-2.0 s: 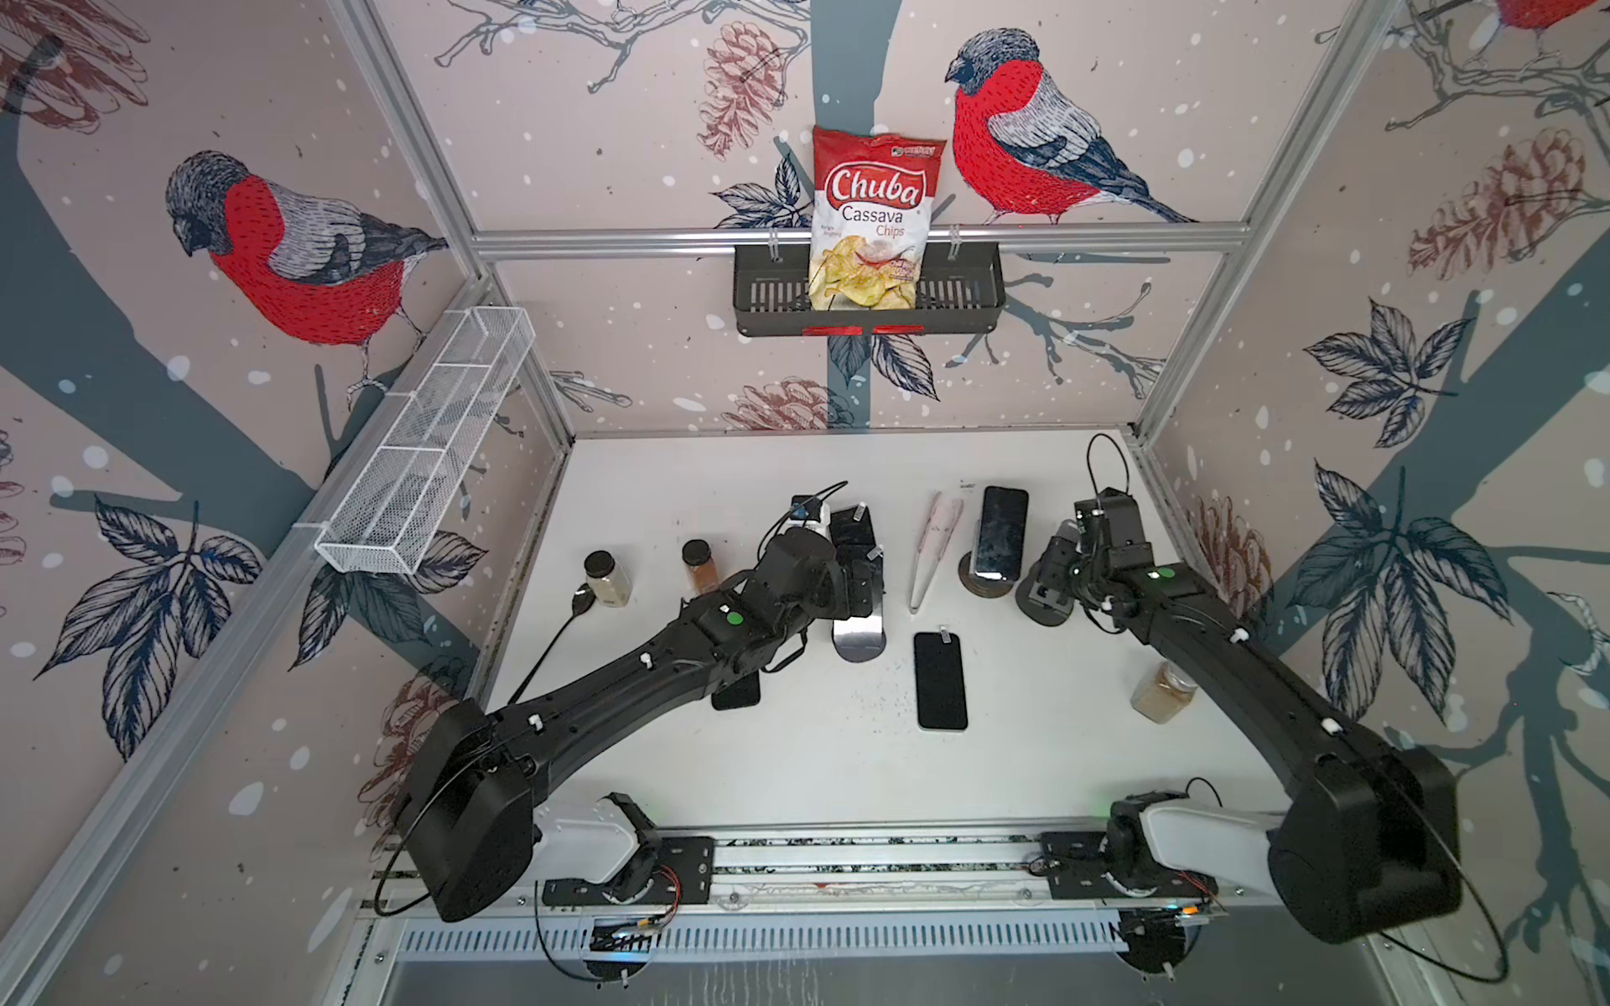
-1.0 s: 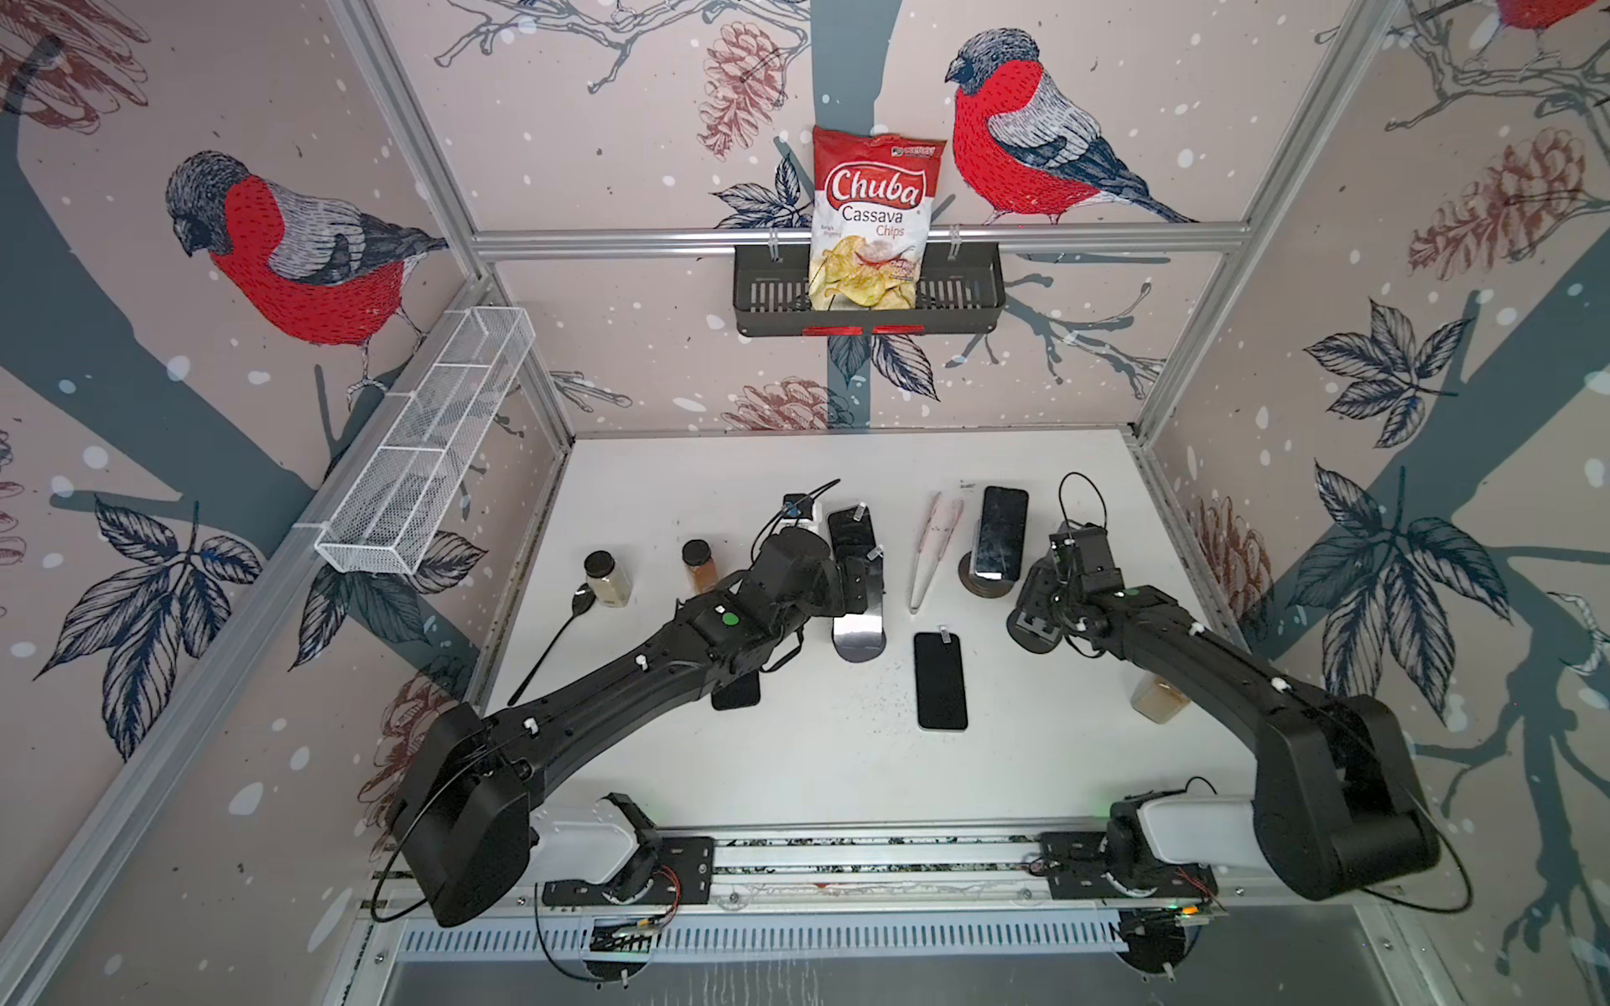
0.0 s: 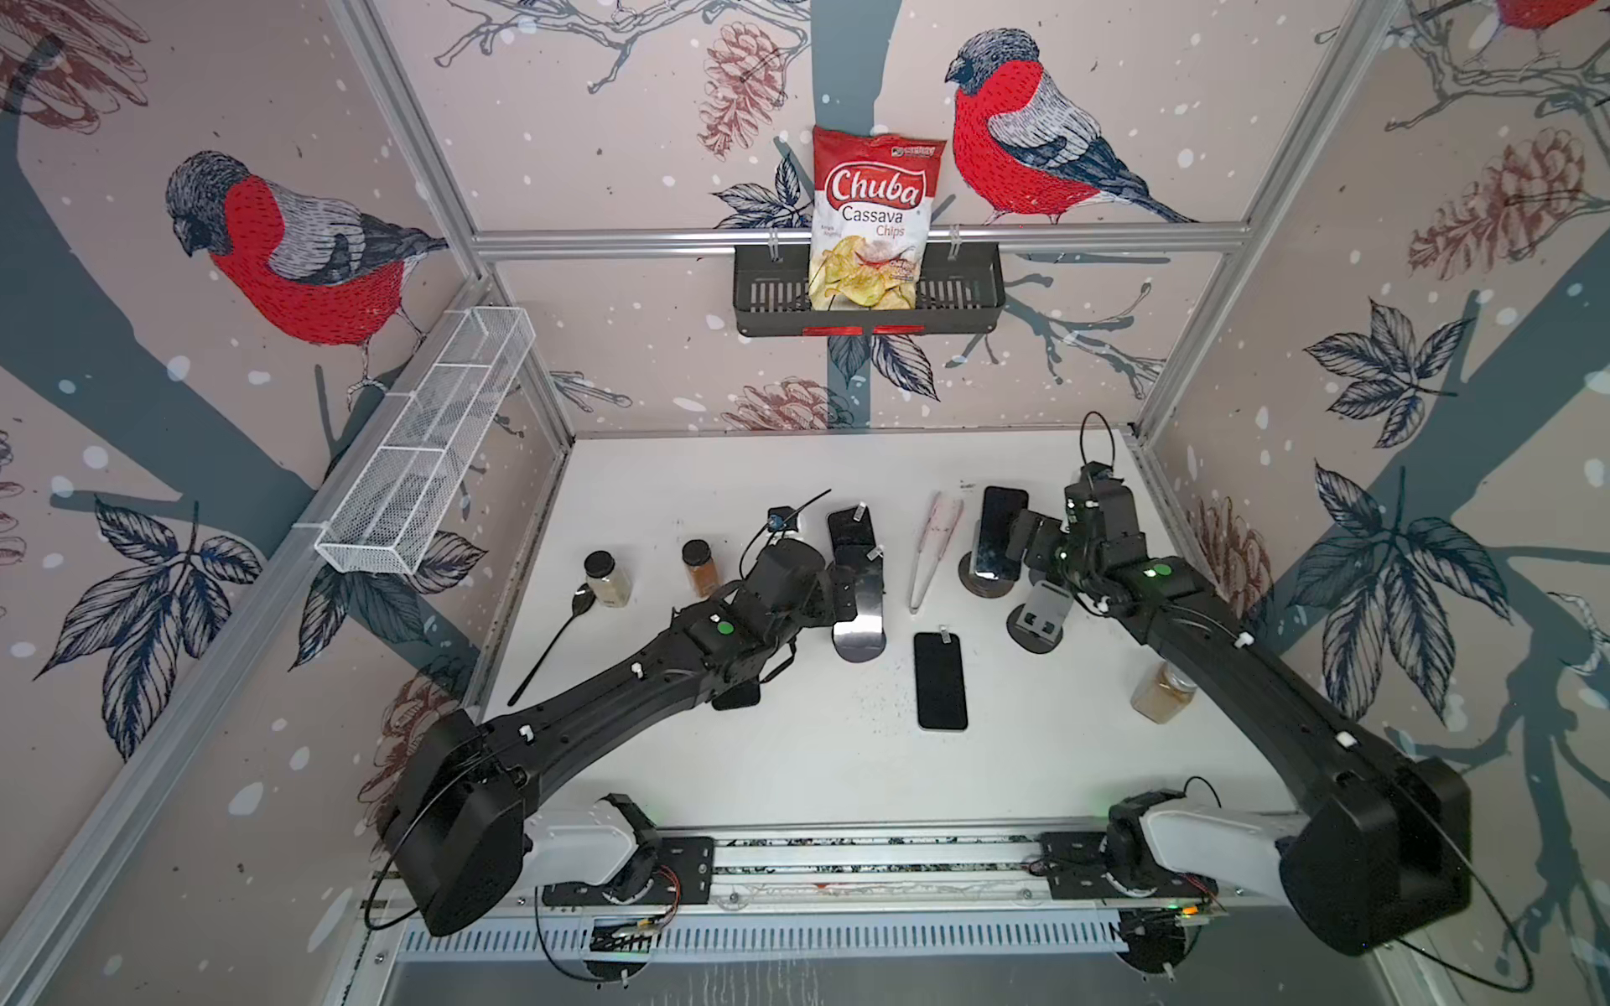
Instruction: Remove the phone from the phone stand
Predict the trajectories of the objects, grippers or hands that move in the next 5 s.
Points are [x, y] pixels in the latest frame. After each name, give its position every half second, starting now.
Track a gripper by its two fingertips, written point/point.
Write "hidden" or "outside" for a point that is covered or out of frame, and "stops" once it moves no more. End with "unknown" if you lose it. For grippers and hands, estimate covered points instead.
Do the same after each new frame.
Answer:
black phone with bluish screen: [1001, 533] [1001, 533] [1001, 533] [1001, 533] [1000, 532] [997, 530] [990, 540] [986, 599] [989, 653] [996, 674] [993, 671]
robot's right gripper: [1014, 527]/[1073, 545] [991, 524]/[1049, 538] [978, 515]/[1033, 526] [975, 510]/[1025, 520] [978, 509]/[1020, 517] [979, 501]/[1022, 508] [961, 507]/[1006, 510] [959, 580]/[1004, 580] [962, 633]/[1006, 633] [970, 652]/[1014, 654] [964, 651]/[1007, 654]

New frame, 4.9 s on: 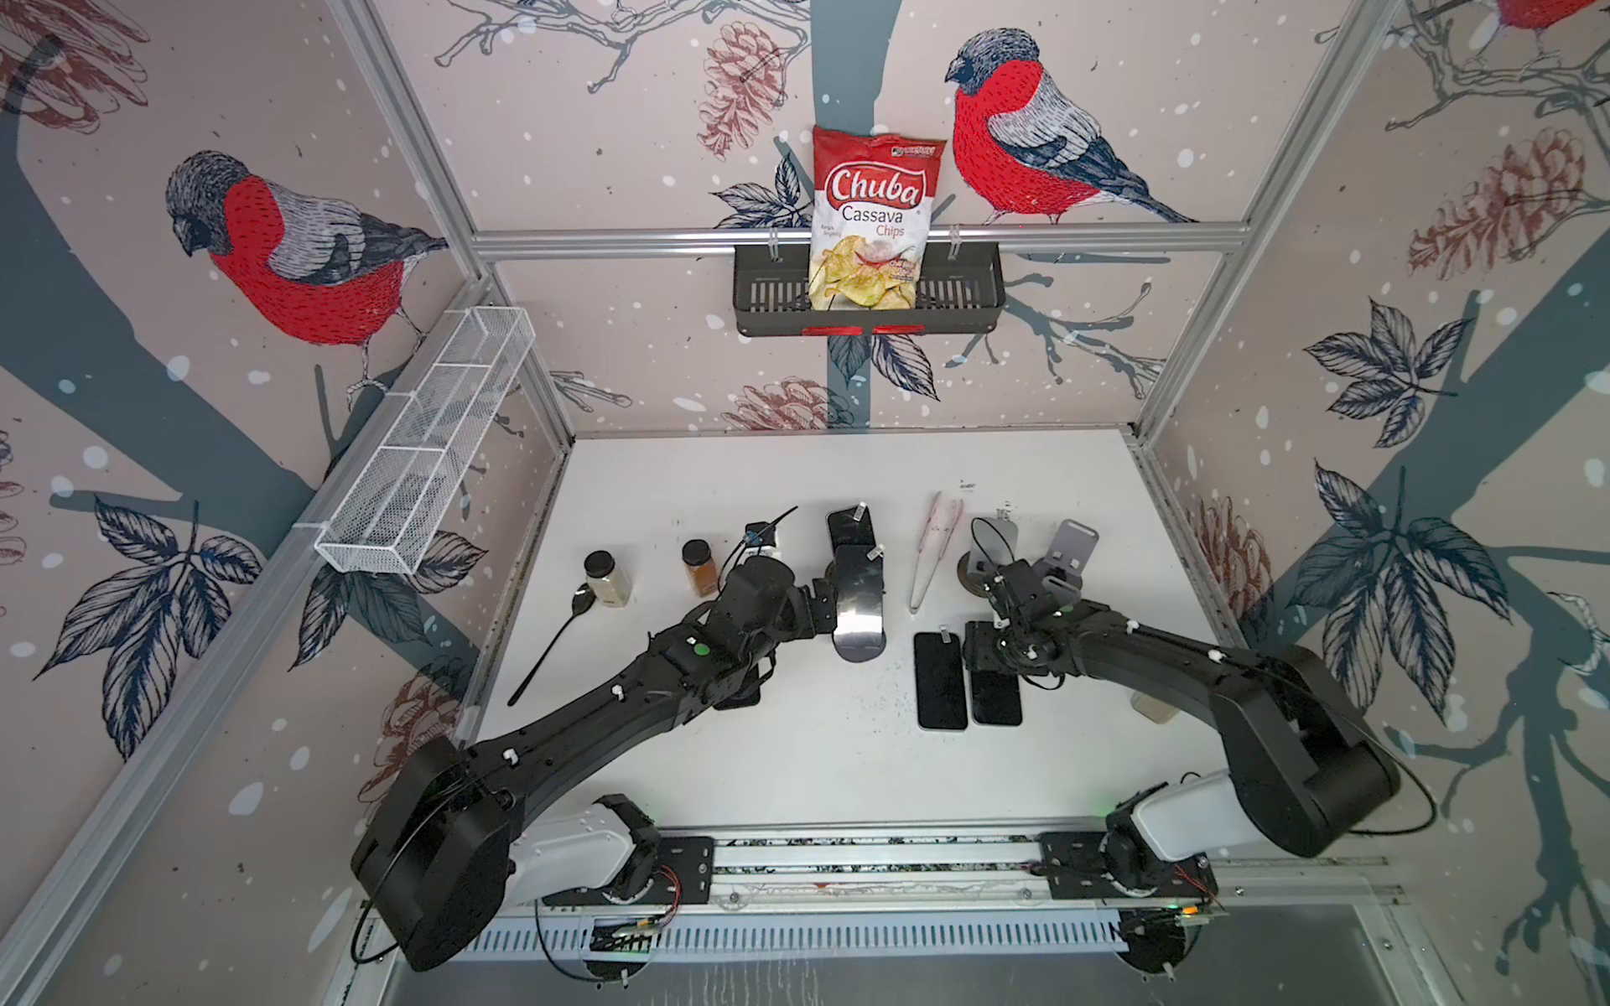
robot's left gripper: [778, 591]/[836, 586] [780, 590]/[838, 585] [780, 591]/[838, 587] [780, 592]/[838, 588] [779, 591]/[837, 588] [780, 589]/[836, 580] [778, 580]/[834, 571] [784, 571]/[841, 565] [811, 582]/[872, 585] [822, 593]/[885, 595] [834, 591]/[895, 593]
robot's right gripper: [965, 653]/[1008, 657] [963, 646]/[1006, 649] [963, 646]/[1006, 649] [963, 647]/[1008, 650] [962, 640]/[1011, 644] [936, 587]/[992, 590] [933, 575]/[995, 580] [944, 564]/[1008, 569] [974, 526]/[1039, 532] stops

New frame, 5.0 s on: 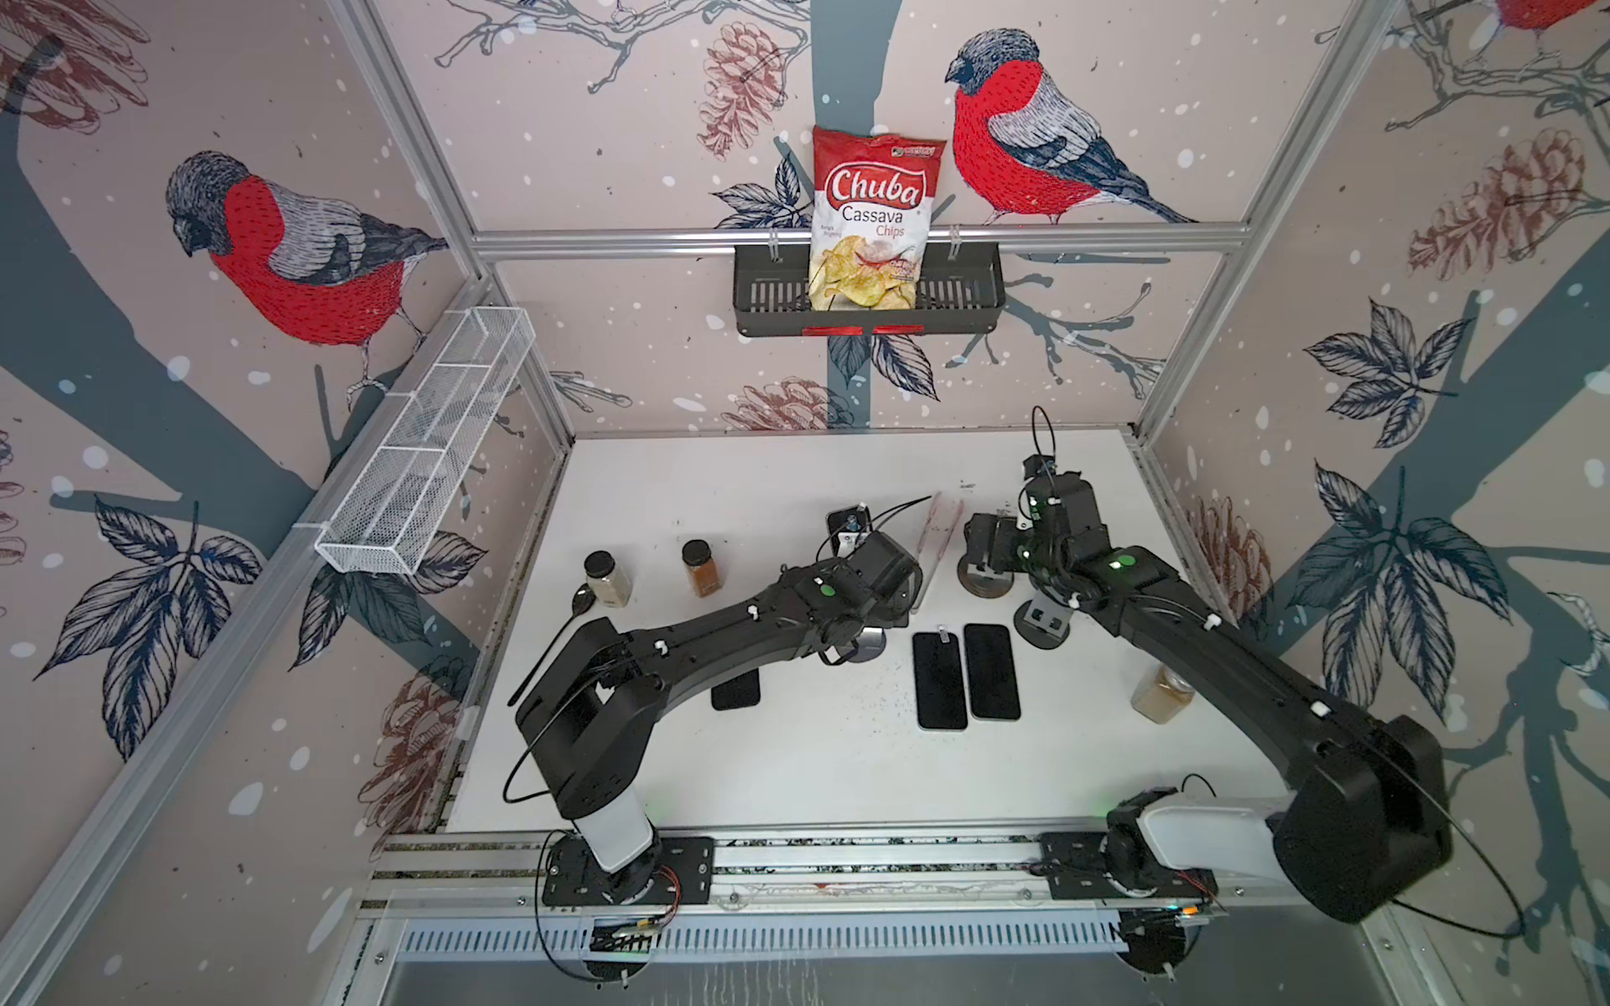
glossy black phone: [858, 594] [858, 594] [858, 594] [858, 594] [858, 589] [849, 585] [820, 604] [800, 635] [795, 650] stops
robot's left gripper: [834, 591]/[895, 593] [820, 593]/[881, 594] [821, 595]/[878, 595] [829, 596]/[877, 596] [831, 597]/[877, 597] [823, 587]/[870, 586] [789, 600]/[836, 597] [769, 638]/[815, 633] [769, 652]/[814, 647] stops

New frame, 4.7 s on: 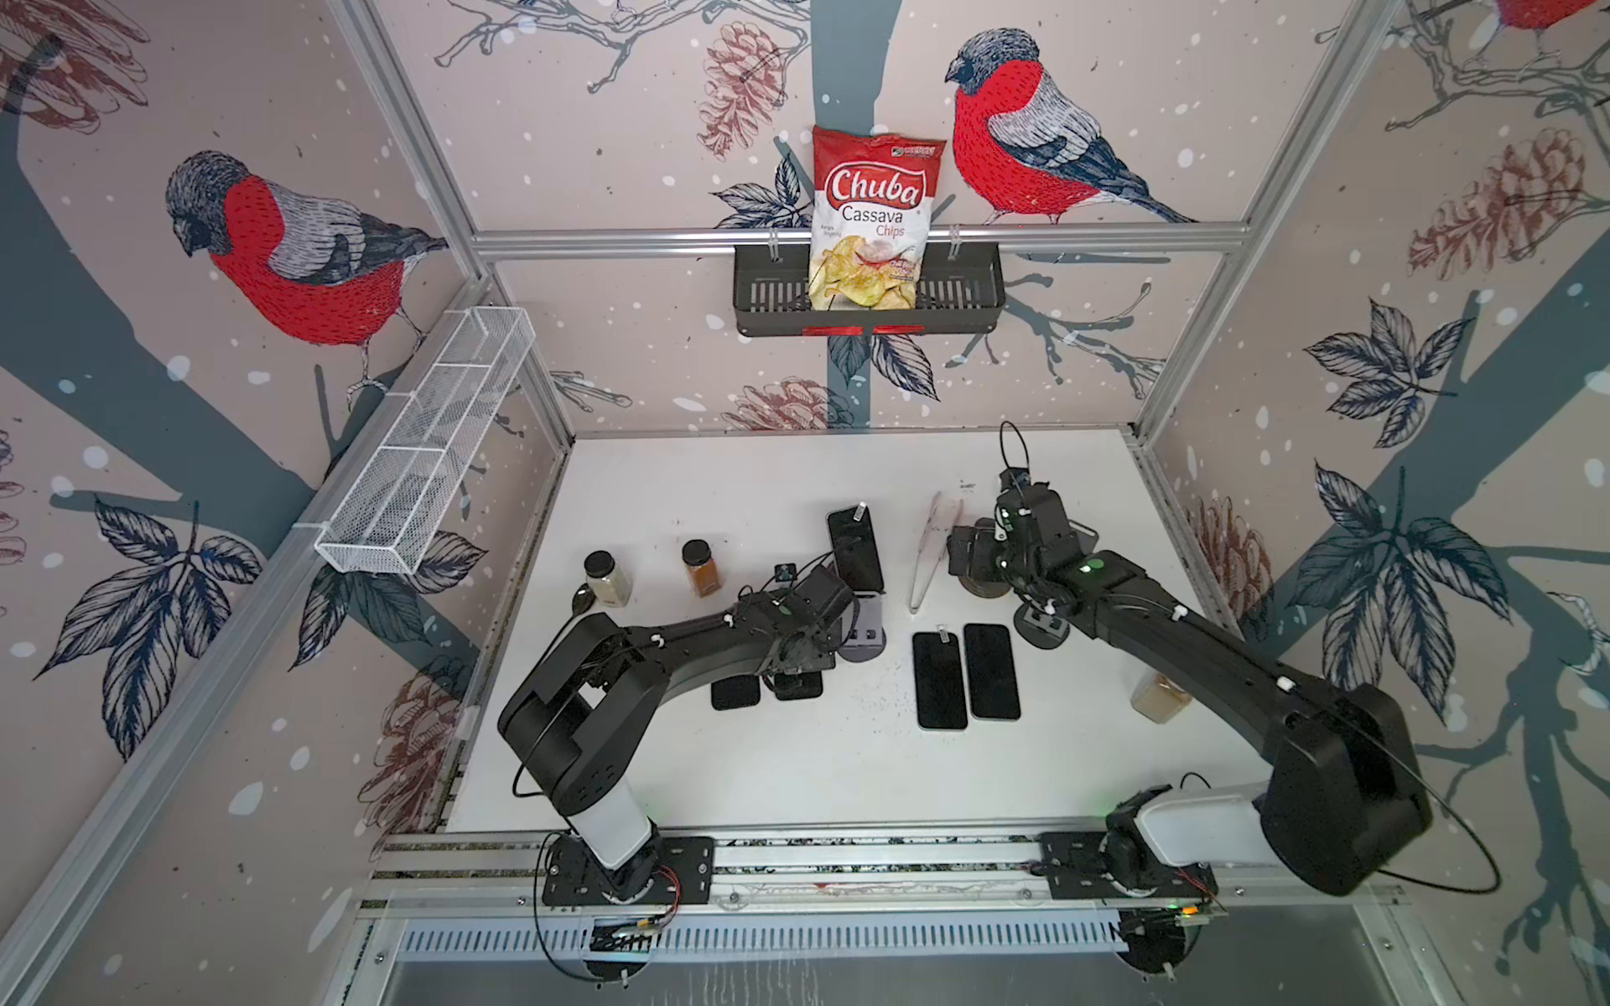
lavender-grey phone stand: [858, 626] [858, 626] [858, 626] [858, 626] [858, 626] [858, 626] [858, 626] [856, 625] [836, 613] [797, 593] [777, 576]
robot's left gripper: [774, 653]/[819, 649] [768, 662]/[814, 659] [767, 659]/[815, 656] [778, 627]/[832, 622] [812, 603]/[874, 600] [838, 602]/[898, 602] [842, 613]/[891, 614] [847, 617]/[883, 617] [828, 601]/[866, 600] [772, 579]/[808, 573] [765, 565]/[799, 559]

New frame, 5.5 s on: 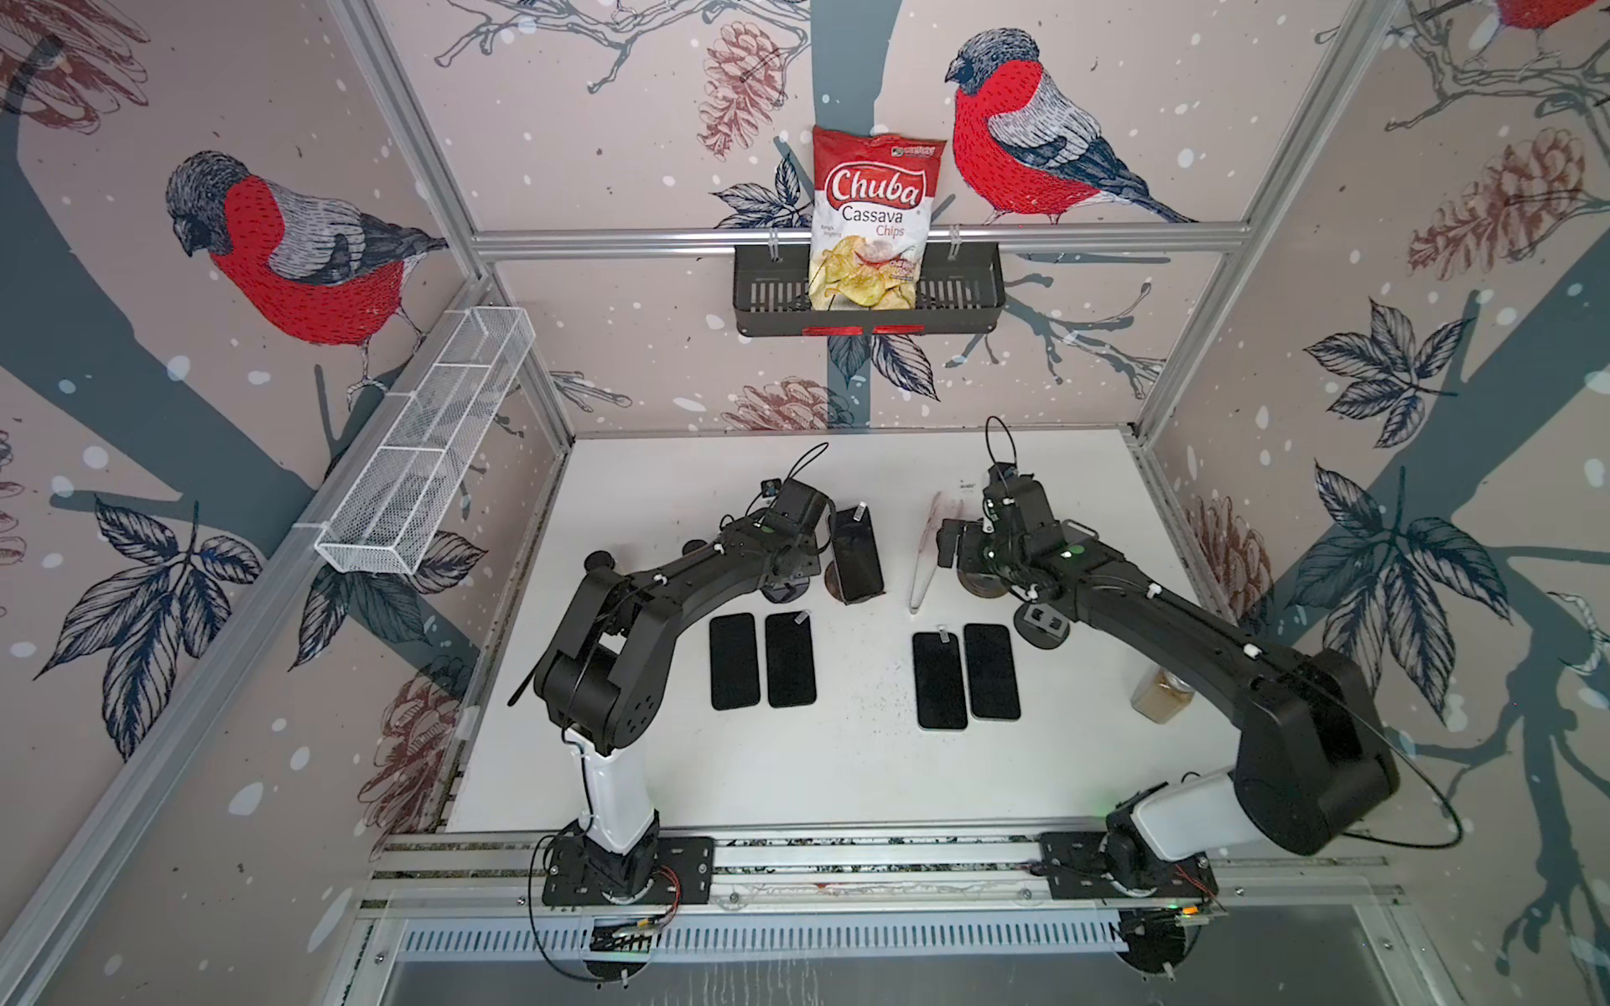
black phone with white tab: [855, 553] [855, 553] [855, 553] [855, 553] [855, 553] [855, 553] [853, 553] [856, 545] [858, 554] [859, 599] [861, 649]
robot's left gripper: [772, 561]/[806, 555] [762, 551]/[814, 542] [754, 553]/[810, 543] [741, 586]/[797, 575] [731, 594]/[788, 583] stops
robot's right gripper: [938, 536]/[997, 541] [921, 535]/[980, 538] [886, 557]/[943, 550] [848, 571]/[899, 551] [836, 573]/[884, 551] [834, 565]/[883, 543] [832, 563]/[872, 546] [836, 560]/[872, 545] [838, 548]/[877, 534] [839, 617]/[880, 601] [844, 669]/[886, 658]

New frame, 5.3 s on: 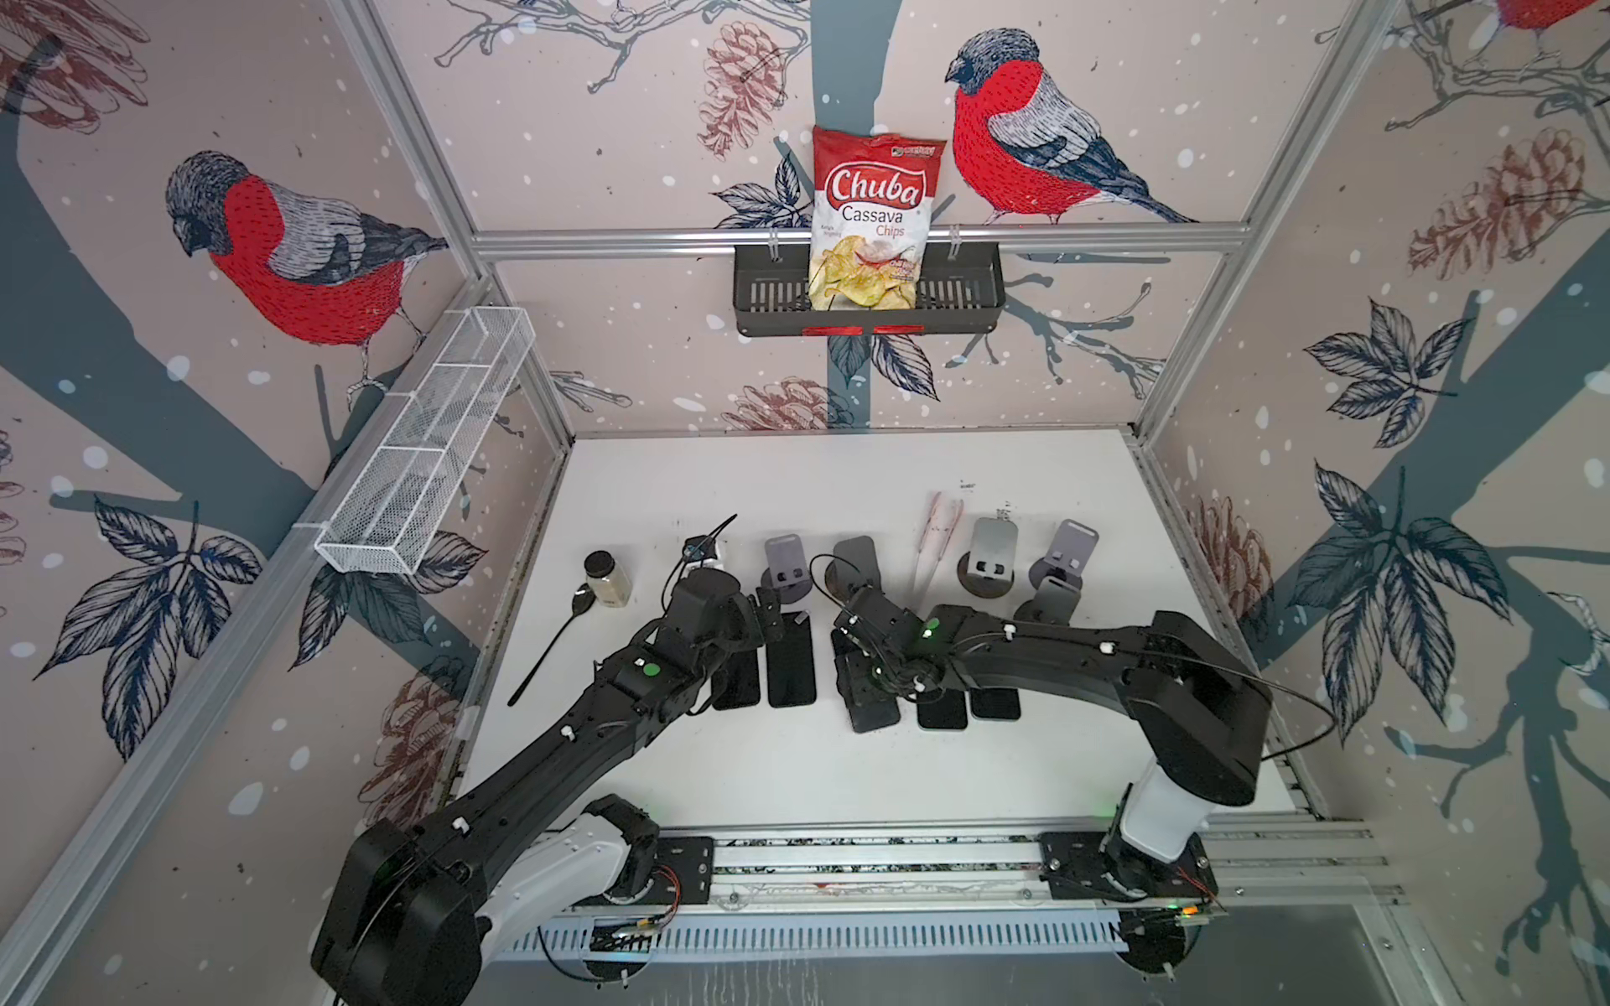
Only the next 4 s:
robot's left gripper: [721, 604]/[778, 594] [719, 606]/[776, 597] [721, 603]/[779, 595] [721, 605]/[779, 597] [721, 604]/[779, 597] [708, 596]/[768, 586] [661, 579]/[725, 561] [588, 601]/[650, 571] [595, 607]/[656, 583]
robot's right gripper: [840, 687]/[882, 676] [827, 688]/[869, 677] [825, 674]/[867, 665] [831, 672]/[876, 657] [829, 672]/[876, 656] [824, 647]/[883, 628] [932, 557]/[998, 555] [1053, 539]/[1120, 557] [1070, 550]/[1135, 569]

